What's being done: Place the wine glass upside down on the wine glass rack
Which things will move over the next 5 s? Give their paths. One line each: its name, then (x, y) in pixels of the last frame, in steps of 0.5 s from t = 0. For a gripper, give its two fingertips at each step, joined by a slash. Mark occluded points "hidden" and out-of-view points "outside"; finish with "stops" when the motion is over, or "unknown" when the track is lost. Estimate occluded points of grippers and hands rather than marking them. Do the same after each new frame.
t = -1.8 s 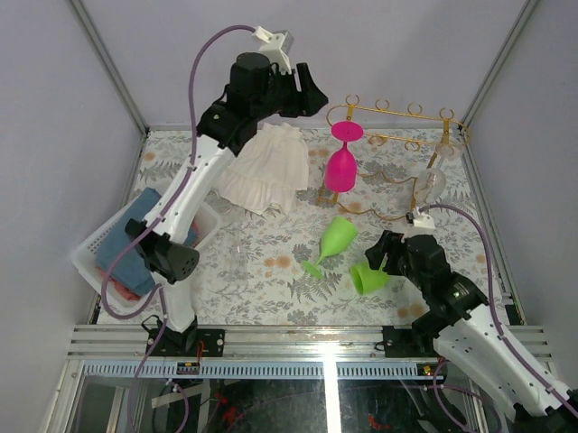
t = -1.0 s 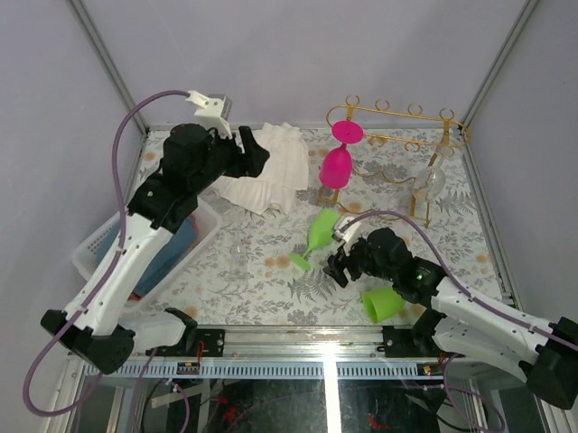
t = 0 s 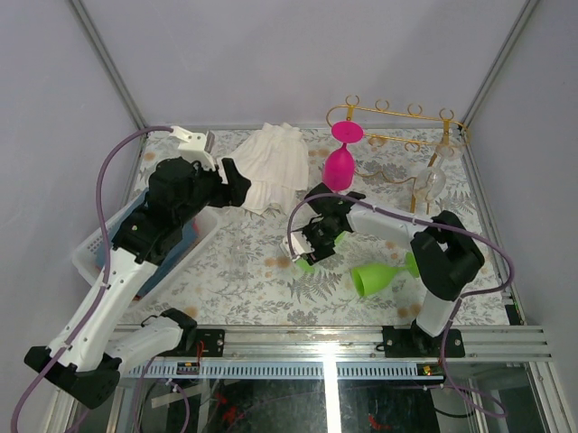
green wine glass: (323, 241) (331, 244) (319, 230) (308, 215) (297, 206) (290, 198) (287, 197) (305, 214) (340, 230) (358, 230) (361, 206)
green wine glass: (381, 275) (376, 265) (380, 275) (384, 284) (386, 287) (381, 279) (376, 273) (380, 278) (385, 285) (383, 280) (380, 276)
robot's left gripper: (223, 177)/(248, 180) (223, 182)/(248, 185) (228, 185)/(253, 189) (254, 188)/(269, 188) (277, 183)/(287, 182) (288, 184)/(288, 184) (289, 186)/(289, 186) (281, 187)/(287, 186) (269, 176)/(286, 175) (250, 170)/(273, 167) (238, 169)/(262, 165)
robot's right gripper: (313, 259)/(304, 245) (311, 255)/(310, 254) (304, 232)/(304, 230) (304, 207)/(305, 205) (283, 191)/(284, 189) (283, 192)/(285, 189) (285, 195)/(287, 190) (302, 207)/(302, 207) (344, 217)/(344, 217) (356, 219)/(356, 219) (362, 192)/(362, 192)

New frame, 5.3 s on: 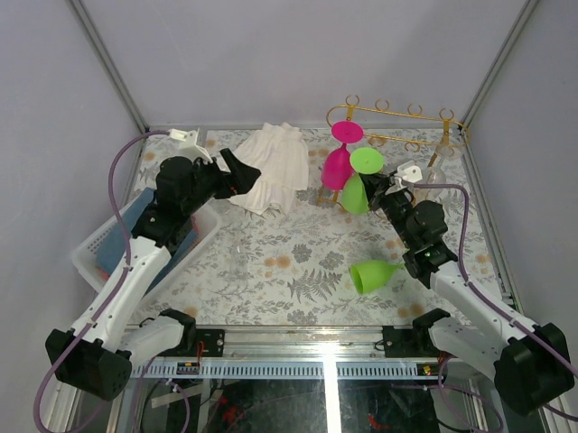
green wine glass: (359, 185) (363, 175) (365, 170) (367, 169) (370, 167) stops
robot's right gripper: (363, 170)/(363, 170) (368, 161)/(368, 161) (370, 157)/(370, 157) (370, 154)/(370, 154) (374, 152)/(374, 152) (375, 151)/(375, 151) (372, 155)/(382, 153) (372, 167)/(398, 162) (381, 202)/(408, 197) (390, 240)/(418, 247) (400, 253)/(418, 278)

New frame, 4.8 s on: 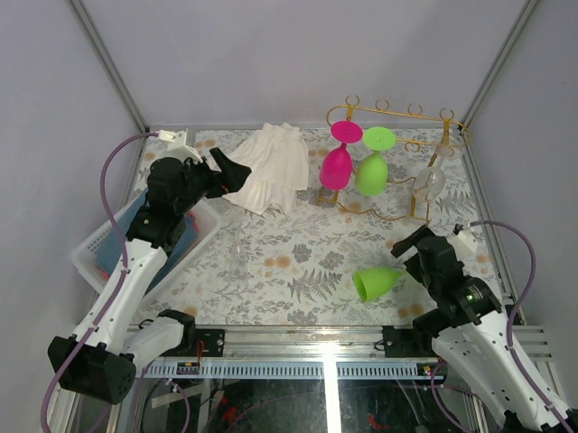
green wine glass: (384, 280) (384, 279) (384, 279) (388, 288) (391, 275) (363, 276) (333, 264) (317, 242) (308, 233) (304, 230) (301, 224)
robot's left gripper: (225, 172)/(249, 167) (225, 172)/(248, 167) (225, 172)/(248, 167) (224, 172)/(248, 167) (228, 173)/(251, 169) (246, 186)/(268, 184) (262, 191)/(280, 189) (276, 197)/(289, 195) (289, 201)/(298, 200) (294, 204)/(300, 203) (298, 199)/(298, 199)
robot's right gripper: (396, 245)/(419, 267) (400, 264)/(416, 291) (402, 267)/(407, 278) (406, 270)/(406, 271) (399, 242)/(400, 243) (352, 241)/(353, 240) (314, 240)/(315, 239) (302, 213)/(303, 212) (290, 211)/(292, 209) (288, 207)/(289, 206) (286, 208)/(293, 202)

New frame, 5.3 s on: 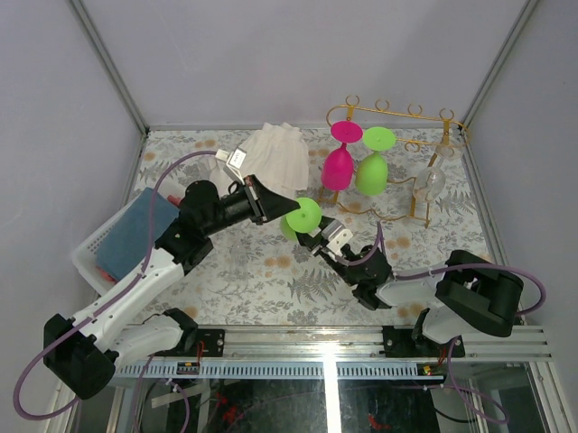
green wine glass: (300, 221) (301, 222) (301, 222) (307, 222) (334, 231) (346, 233) (347, 239) (340, 254) (339, 261) stops
robot's left gripper: (300, 203)/(300, 203) (300, 206)/(300, 206) (299, 205)/(299, 205) (299, 204)/(299, 204) (291, 185)/(294, 184) (290, 178)/(302, 182) (298, 195)/(319, 229) (311, 204)/(321, 228) (322, 220)/(324, 230) (325, 226)/(325, 226) (323, 227)/(323, 227)
robot's right gripper: (288, 213)/(297, 205) (290, 216)/(300, 207) (293, 218)/(302, 209) (298, 217)/(305, 211) (331, 212)/(331, 212) (348, 212)/(348, 212) (347, 203)/(347, 203) (331, 224)/(331, 224) (326, 230)/(326, 230) (331, 237)/(339, 231) (321, 246)/(329, 238)

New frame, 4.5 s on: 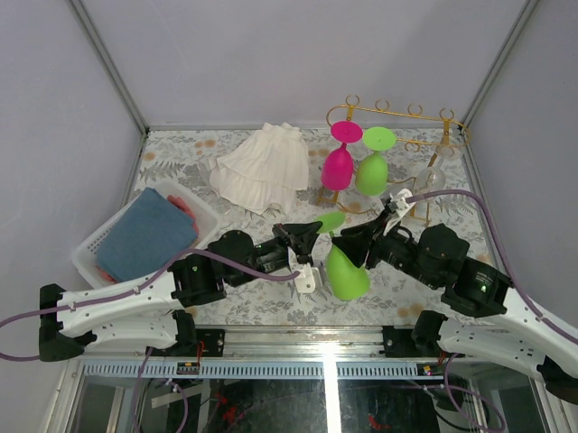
green wine glass: (343, 260) (340, 261) (359, 251) (386, 236) (390, 217) (394, 205) (399, 192) (401, 183) (401, 180) (402, 178) (402, 171)
robot's left gripper: (325, 226)/(325, 226) (323, 227)/(323, 228) (320, 218)/(323, 229) (297, 168)/(321, 196) (273, 152)/(305, 166) stops
robot's right gripper: (332, 238)/(340, 231) (321, 244)/(327, 238) (336, 237)/(336, 237) (385, 215)/(385, 215) (372, 199)/(372, 199) (393, 186)/(393, 186) (406, 172)/(406, 172) (407, 162)/(407, 162) (407, 157)/(407, 157) (407, 155)/(409, 155) (407, 158)/(421, 157)

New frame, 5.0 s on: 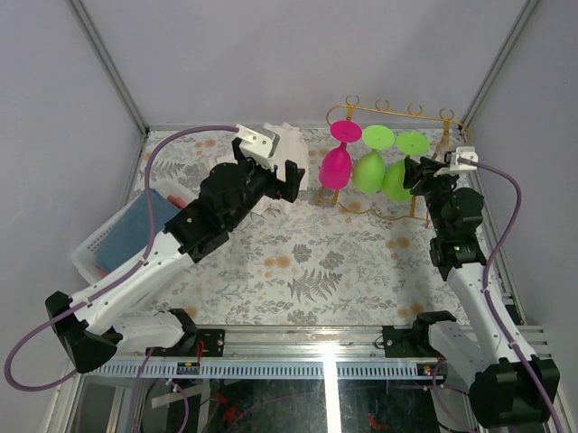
pink wine glass: (339, 159) (339, 159) (339, 159) (339, 159) (339, 159) (339, 159) (338, 160) (338, 160) (339, 158) (342, 157) (345, 170)
clear wine glass: (434, 176) (434, 176) (434, 176) (434, 176) (434, 176) (434, 177) (433, 179) (433, 179) (434, 176) (437, 170) (440, 161)
robot's left gripper: (270, 154)/(303, 167) (268, 153)/(302, 166) (267, 142)/(302, 151) (281, 98)/(313, 101) (290, 99)/(315, 101) (301, 102)/(324, 105) (304, 105)/(326, 107) (304, 105)/(326, 107) (304, 105)/(326, 107) (302, 103)/(324, 107) (296, 94)/(320, 99)
robot's right gripper: (407, 158)/(422, 157) (403, 178)/(429, 177) (425, 193)/(453, 197) (447, 140)/(471, 147) (466, 134)/(487, 143) (459, 139)/(476, 147) (458, 139)/(473, 146) (457, 139)/(470, 146) (460, 136)/(464, 138) (460, 131)/(463, 132) (449, 120)/(451, 120)

